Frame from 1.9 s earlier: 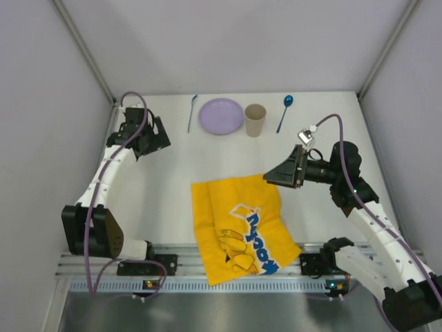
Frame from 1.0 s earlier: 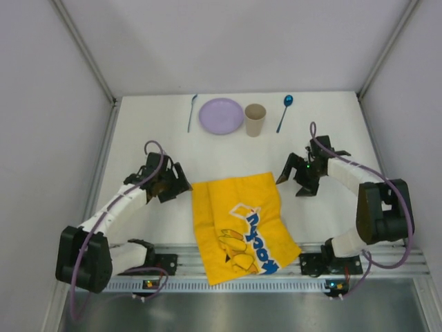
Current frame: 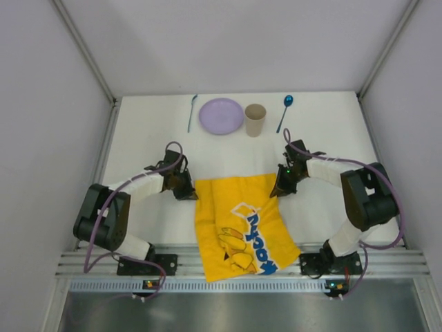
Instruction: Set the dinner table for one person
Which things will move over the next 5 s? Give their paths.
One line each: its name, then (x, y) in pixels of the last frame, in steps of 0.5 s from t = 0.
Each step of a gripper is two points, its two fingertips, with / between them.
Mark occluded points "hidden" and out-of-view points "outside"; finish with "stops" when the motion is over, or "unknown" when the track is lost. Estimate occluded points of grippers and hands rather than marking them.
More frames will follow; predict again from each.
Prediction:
yellow Pikachu placemat: (242, 225) (235, 182) (238, 188) (241, 193) (242, 194) (242, 193) (242, 190) stops
beige cup: (255, 120) (255, 120) (255, 120) (255, 120) (255, 120) (255, 120) (255, 120) (255, 120) (255, 120) (256, 119) (263, 124)
robot's left gripper: (197, 197)/(197, 197) (181, 159)/(181, 159) (174, 162)/(174, 162) (164, 163)/(171, 161) (182, 161)/(196, 159) (201, 181)/(211, 179) (203, 176)/(214, 174) (199, 176)/(210, 174) (196, 144)/(210, 141) (195, 156)/(208, 153) (196, 152)/(209, 149)
robot's right gripper: (271, 196)/(271, 196) (277, 154)/(277, 154) (299, 171)/(299, 171) (299, 160)/(316, 168) (294, 166)/(311, 173) (288, 196)/(288, 196) (284, 189)/(284, 189) (289, 172)/(293, 173) (271, 99)/(289, 106) (257, 120)/(273, 127) (270, 122)/(271, 122)

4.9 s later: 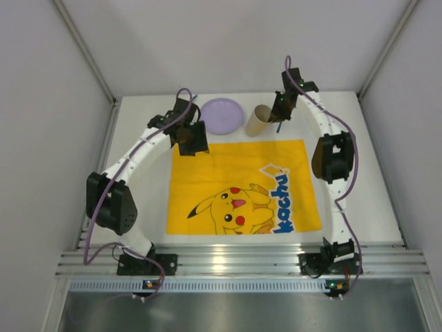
beige cup: (259, 120) (274, 136) (287, 147) (291, 148) stops
purple plate: (221, 116) (221, 116) (221, 116) (221, 116) (221, 116) (221, 116) (227, 117) (239, 151) (246, 188) (246, 195) (246, 195)
robot's left gripper: (195, 154)/(208, 152) (194, 134)/(216, 129) (193, 133)/(214, 127) (193, 135)/(214, 128) (195, 131)/(215, 124) (201, 133)/(212, 128) (208, 122)/(208, 122) (214, 143)/(214, 143) (215, 185)/(232, 185) (204, 197)/(221, 196) (199, 200)/(217, 198)
robot's right gripper: (269, 122)/(270, 122) (285, 115)/(286, 116) (299, 150)/(300, 150) (297, 151)/(310, 153) (301, 126)/(326, 132) (314, 132)/(342, 139) (312, 121)/(339, 128) (318, 82)/(336, 97) (288, 96)/(305, 107) (269, 117)/(287, 122) (282, 123)/(289, 124)

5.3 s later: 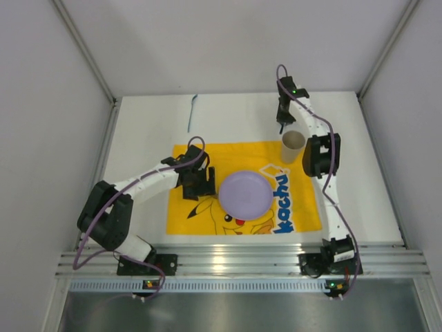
blue spoon: (285, 114) (290, 114) (305, 116) (328, 124) (329, 123) (329, 123) (330, 124) (334, 123) (345, 118) (303, 194) (288, 198)
robot's left gripper: (199, 199)/(216, 197) (198, 201)/(215, 198) (200, 193)/(218, 192) (207, 185)/(224, 185) (209, 185)/(226, 185) (207, 185)/(224, 185) (207, 185)/(224, 184) (208, 176)/(228, 175) (202, 168)/(223, 166) (183, 154)/(204, 149) (179, 148)/(199, 141)
robot's right gripper: (283, 124)/(286, 125) (288, 124)/(289, 124) (310, 124)/(310, 124) (327, 156)/(327, 156) (326, 114)/(339, 119) (326, 118)/(333, 122) (330, 125)/(330, 125) (333, 127)/(333, 127) (347, 111)/(347, 111) (302, 194)/(302, 194) (286, 197)/(286, 197)

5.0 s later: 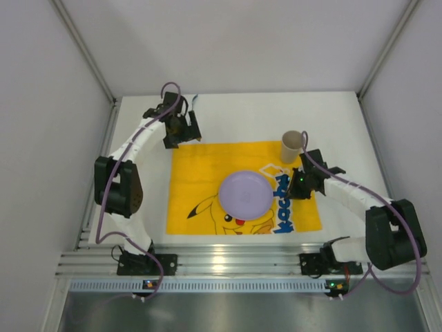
blue fork: (191, 113) (191, 113) (191, 113) (189, 113) (188, 116) (195, 137) (198, 179) (199, 195) stops
robot's left gripper: (179, 147)/(199, 140) (177, 128)/(195, 120) (184, 119)/(196, 114) (187, 119)/(187, 119) (190, 120)/(190, 120) (197, 141)/(197, 141) (199, 189)/(199, 189) (196, 204)/(200, 198) (191, 190)/(200, 176) (177, 142)/(192, 130) (171, 145)/(188, 132)
robot's right gripper: (286, 196)/(286, 196) (285, 183)/(295, 185) (301, 176)/(313, 178) (301, 178)/(313, 179) (298, 168)/(308, 169) (291, 150)/(299, 151) (289, 152)/(297, 153) (288, 154)/(294, 155) (288, 155)/(297, 156) (278, 136)/(300, 136) (285, 186)/(307, 186)

